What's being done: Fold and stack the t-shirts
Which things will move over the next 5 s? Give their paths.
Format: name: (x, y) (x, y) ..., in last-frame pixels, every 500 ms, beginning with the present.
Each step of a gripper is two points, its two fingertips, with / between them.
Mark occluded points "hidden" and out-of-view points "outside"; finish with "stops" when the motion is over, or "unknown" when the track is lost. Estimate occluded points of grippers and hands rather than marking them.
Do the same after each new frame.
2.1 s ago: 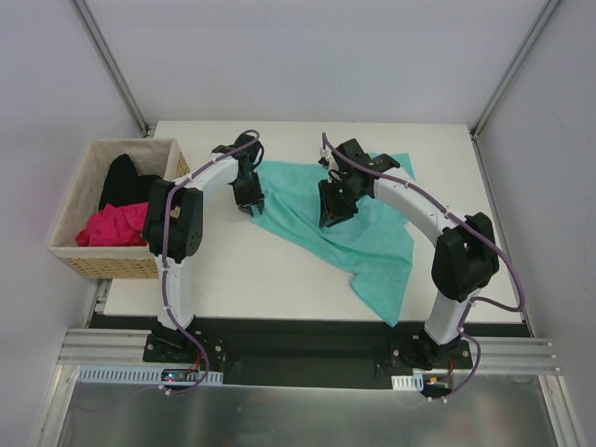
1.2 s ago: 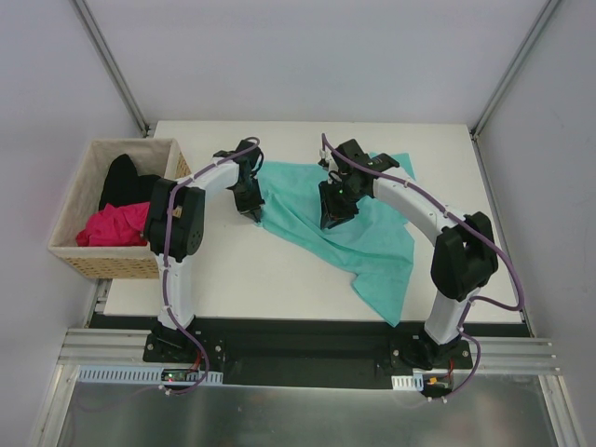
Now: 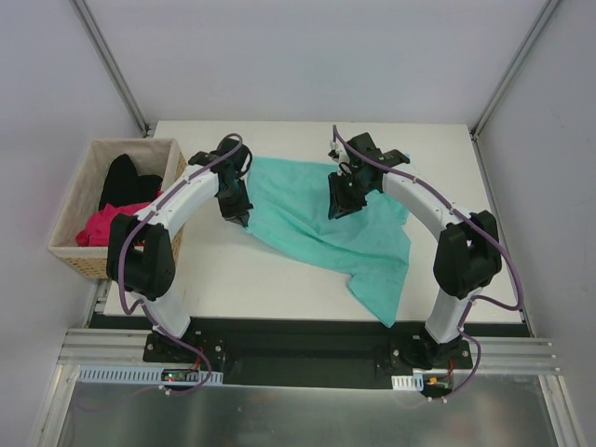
teal t-shirt: (337, 222) (339, 232) (337, 233) (335, 234) (335, 234) (335, 234) (335, 234) (335, 234) (335, 231) (334, 226) (334, 221)
robot's left gripper: (246, 224)/(246, 224) (245, 250)/(246, 249) (236, 266)/(241, 265) (243, 257)/(248, 257) (254, 253)/(258, 253) (252, 260)/(252, 260) (249, 265)/(250, 265) (255, 242)/(256, 242) (245, 234)/(246, 234) (235, 234)/(236, 234) (234, 237)/(235, 237)
robot's right gripper: (330, 217)/(335, 216) (330, 217)/(335, 216) (331, 216)/(337, 215) (333, 215)/(339, 214) (339, 213)/(345, 213) (328, 212)/(328, 212) (321, 213)/(321, 213) (323, 214)/(323, 214) (325, 204)/(325, 204) (329, 193)/(329, 193) (336, 177)/(342, 183)

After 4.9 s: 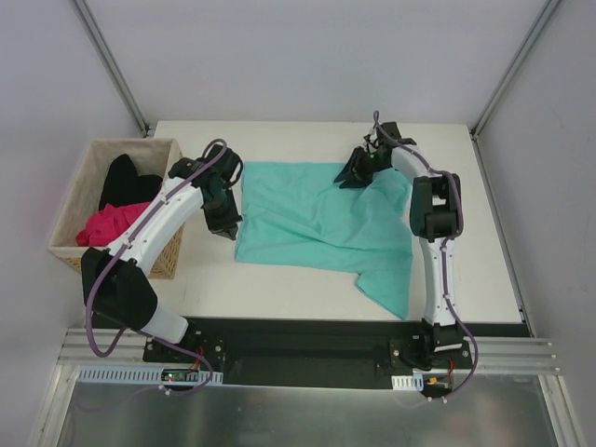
teal t-shirt: (334, 221) (334, 221) (334, 221) (334, 221) (334, 222) (334, 223) (332, 225) (329, 231) stops
robot's left gripper: (234, 237)/(234, 237) (242, 235)/(245, 235) (245, 229)/(248, 229) (244, 232)/(247, 231) (246, 233)/(247, 233) (247, 235)/(247, 234) (242, 233)/(243, 233) (237, 247)/(237, 247) (236, 244)/(240, 244) (250, 204)/(253, 203) (242, 205)/(246, 204)
robot's right gripper: (336, 181)/(341, 186) (348, 150)/(355, 154) (354, 167)/(360, 170) (355, 167)/(361, 169) (356, 167)/(361, 169) (357, 168)/(362, 170) (356, 164)/(360, 166) (354, 165)/(359, 167) (353, 165)/(358, 167) (354, 172)/(355, 173) (320, 205)/(321, 205)

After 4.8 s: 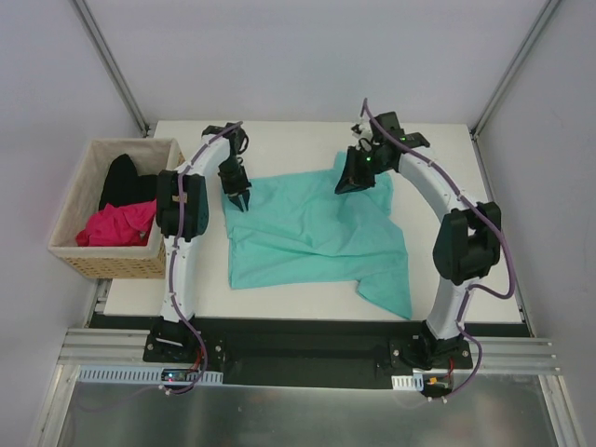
robot's left gripper: (244, 210)/(247, 209) (245, 208)/(248, 207) (248, 202)/(251, 200) (251, 192)/(254, 190) (248, 190)/(251, 188) (253, 193)/(257, 191) (250, 199)/(254, 197) (247, 201)/(250, 199) stops
robot's right gripper: (336, 191)/(338, 192) (306, 225)/(306, 225) (293, 248)/(294, 248) (306, 233)/(306, 233) (354, 188)/(354, 188) (371, 190)/(371, 190) (386, 179)/(386, 179) (390, 173)/(390, 173) (393, 179)/(393, 179) (391, 185)/(391, 185) (391, 193)/(391, 193)

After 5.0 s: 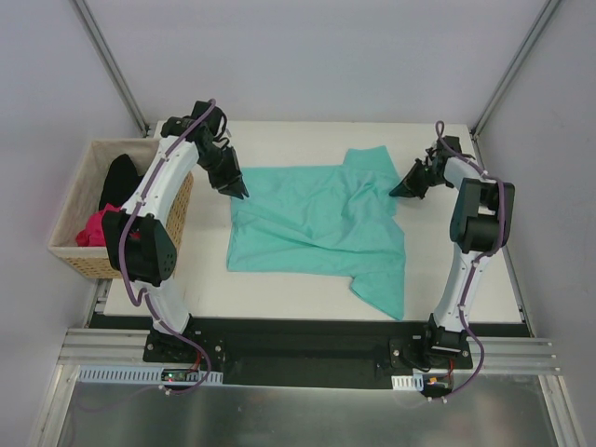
robot's left gripper: (244, 196)/(248, 195) (247, 189)/(250, 187) (246, 190)/(250, 188) (243, 195)/(247, 193) (241, 201)/(245, 199) (251, 236)/(255, 235) (239, 260)/(242, 259) (234, 269)/(238, 268) (236, 271)/(240, 270) (239, 263)/(242, 262) (236, 271)/(240, 270)
robot's right gripper: (392, 194)/(392, 194) (396, 192)/(396, 192) (399, 176)/(399, 176) (412, 171)/(413, 172) (416, 151)/(418, 153) (381, 200)/(388, 205) (371, 221)/(390, 230) (376, 224)/(397, 232) (375, 227)/(396, 235) (374, 227)/(395, 236) (373, 220)/(394, 229)

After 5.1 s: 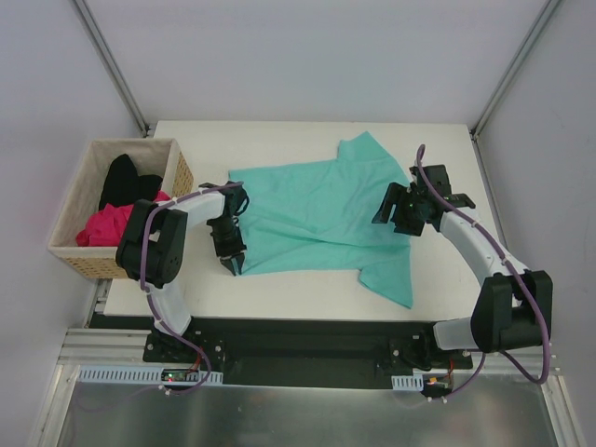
robot's left gripper: (235, 273)/(239, 272) (237, 275)/(237, 275) (242, 234)/(243, 234) (233, 219)/(234, 218) (235, 223)/(236, 222) (236, 218)/(237, 218) stops
robot's right gripper: (373, 221)/(394, 229) (373, 221)/(394, 230) (375, 223)/(395, 232) (370, 240)/(391, 248) (378, 261)/(398, 269) (388, 276)/(404, 282) (389, 283)/(403, 288) (385, 292)/(398, 296) (383, 296)/(396, 300) (385, 303)/(397, 307) (385, 303)/(395, 306)

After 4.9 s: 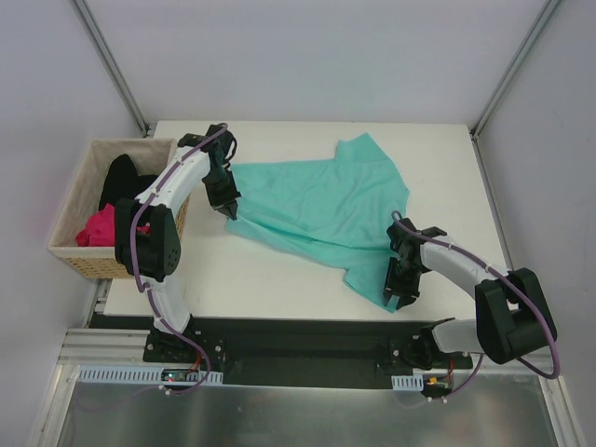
robot's left gripper: (234, 218)/(235, 217) (231, 215)/(232, 215) (231, 215)/(232, 215) (231, 215)/(232, 214) (230, 212)/(231, 211) (227, 211)/(228, 211) (224, 211)/(225, 211) stops
robot's right gripper: (386, 304)/(396, 307) (382, 299)/(392, 302) (381, 300)/(391, 303) (380, 300)/(390, 304) (380, 302)/(389, 306) (383, 299)/(392, 304) (382, 299)/(391, 303) (378, 301)/(388, 305) (377, 307)/(384, 311) (380, 310)/(380, 310) (379, 283)/(379, 283)

